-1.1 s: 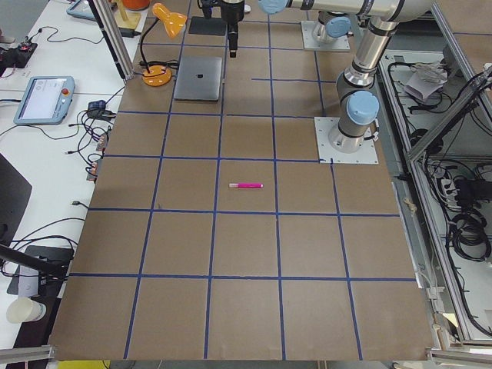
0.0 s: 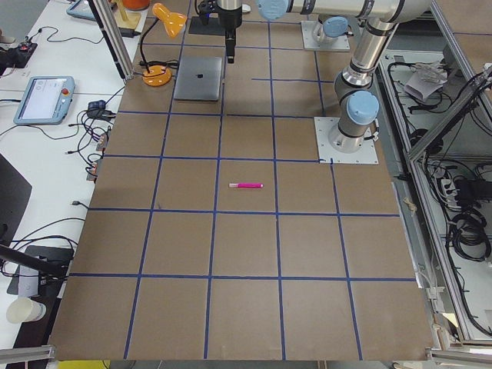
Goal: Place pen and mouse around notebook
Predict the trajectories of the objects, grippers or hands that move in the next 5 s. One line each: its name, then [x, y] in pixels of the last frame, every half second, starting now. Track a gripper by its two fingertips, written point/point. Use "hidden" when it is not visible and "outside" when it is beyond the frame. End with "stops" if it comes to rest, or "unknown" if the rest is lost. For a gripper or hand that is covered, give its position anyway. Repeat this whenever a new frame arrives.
pink pen: [246, 185] [246, 185] [246, 185] [246, 185] [245, 180] [243, 172] [241, 164] [235, 138] [232, 101] [238, 87] [245, 76]
white computer mouse: [241, 8] [241, 8] [241, 8] [241, 8] [238, 6] [234, 4] [230, 1] [212, 9] [204, 20] stops
right gripper: [231, 63]/[231, 58] [231, 119]/[231, 113] [231, 174]/[232, 167] [233, 188]/[233, 181] [233, 184]/[233, 178] [232, 176]/[232, 171] [231, 168]/[231, 164] [228, 143]/[226, 139] [229, 107]/[225, 104] [236, 92]/[233, 90] [245, 82]/[241, 80]
left gripper: outside outside outside [241, 8]/[241, 2] outside outside outside [207, 17]/[206, 11] [206, 23]/[205, 17] [209, 18]/[208, 11] [213, 10]/[211, 3]

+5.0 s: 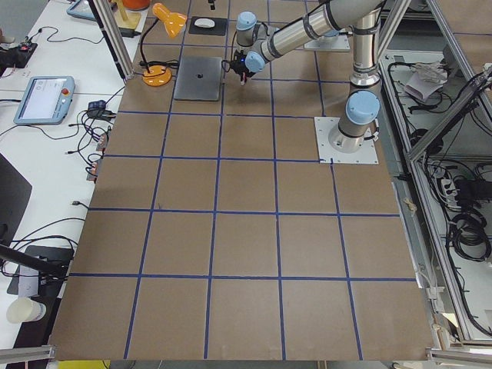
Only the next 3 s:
right gripper: [245, 81]/[241, 80] [249, 84]/[239, 81] [248, 76]/[240, 72] [244, 71]/[239, 65] [239, 68]/[237, 61] [236, 66]/[235, 60] [234, 64]/[233, 58]

